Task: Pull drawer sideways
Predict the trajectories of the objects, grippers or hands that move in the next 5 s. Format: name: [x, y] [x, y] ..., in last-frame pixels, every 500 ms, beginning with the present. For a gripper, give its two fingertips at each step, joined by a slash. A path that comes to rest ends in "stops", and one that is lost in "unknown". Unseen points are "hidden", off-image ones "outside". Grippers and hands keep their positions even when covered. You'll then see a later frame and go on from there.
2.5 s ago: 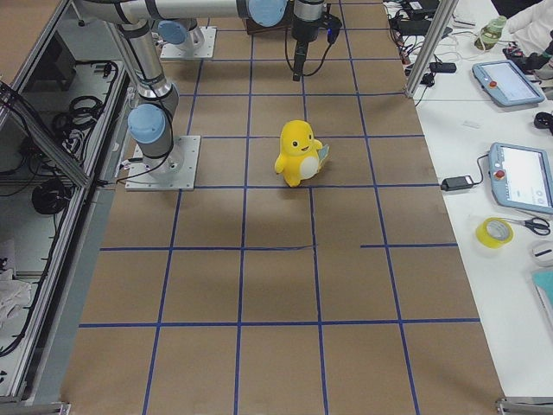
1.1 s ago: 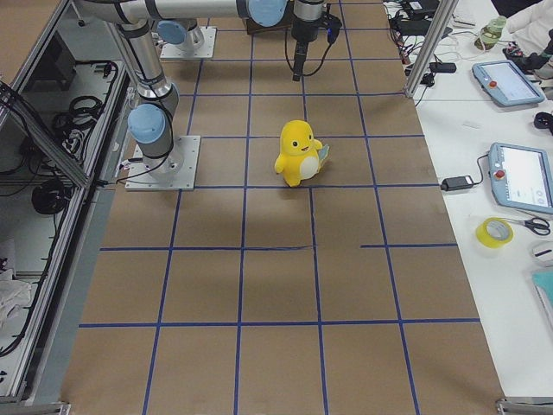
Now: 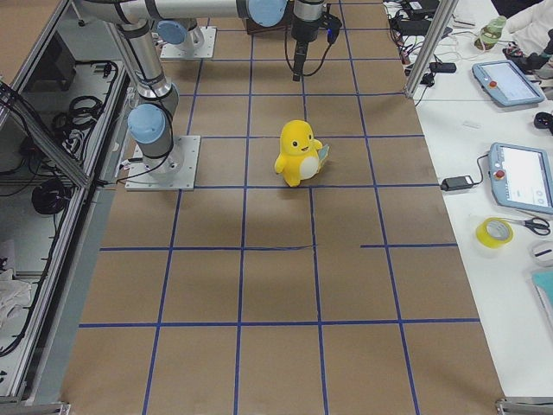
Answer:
robot's left gripper: outside outside outside/[289, 0] [283, 1]/[282, 18] [275, 7]/[272, 26] [275, 4]/[270, 24] outside/[275, 17] outside/[276, 9] outside/[275, 4] outside/[276, 1] outside/[277, 2]

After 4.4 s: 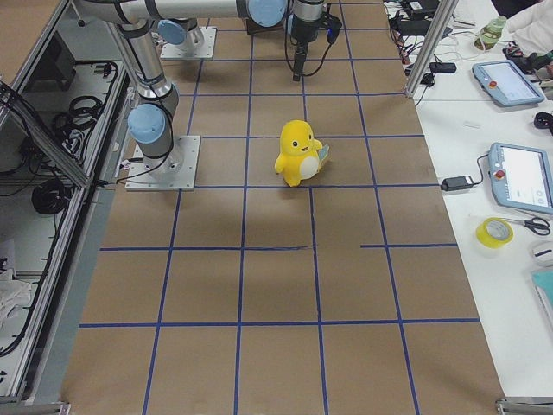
robot's left gripper: outside/[275, 2] outside/[277, 2] outside/[278, 3] outside/[280, 2] outside/[280, 1] outside/[283, 3] outside/[284, 5] [287, 0]/[285, 5] [288, 2]/[286, 7] stops

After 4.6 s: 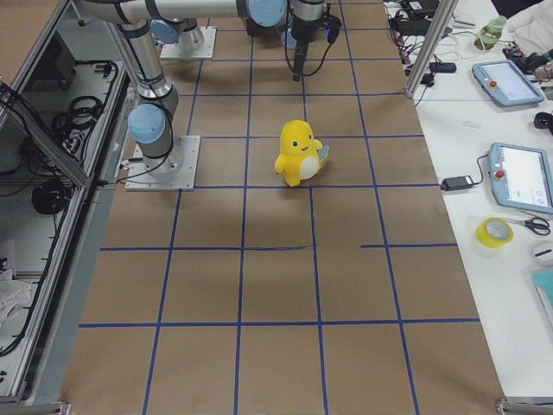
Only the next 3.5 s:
robot's left gripper: [288, 4]/[286, 9] [288, 6]/[286, 11] [288, 8]/[286, 12] [288, 8]/[286, 13] [288, 3]/[284, 18] outside/[287, 19] outside/[280, 6] outside

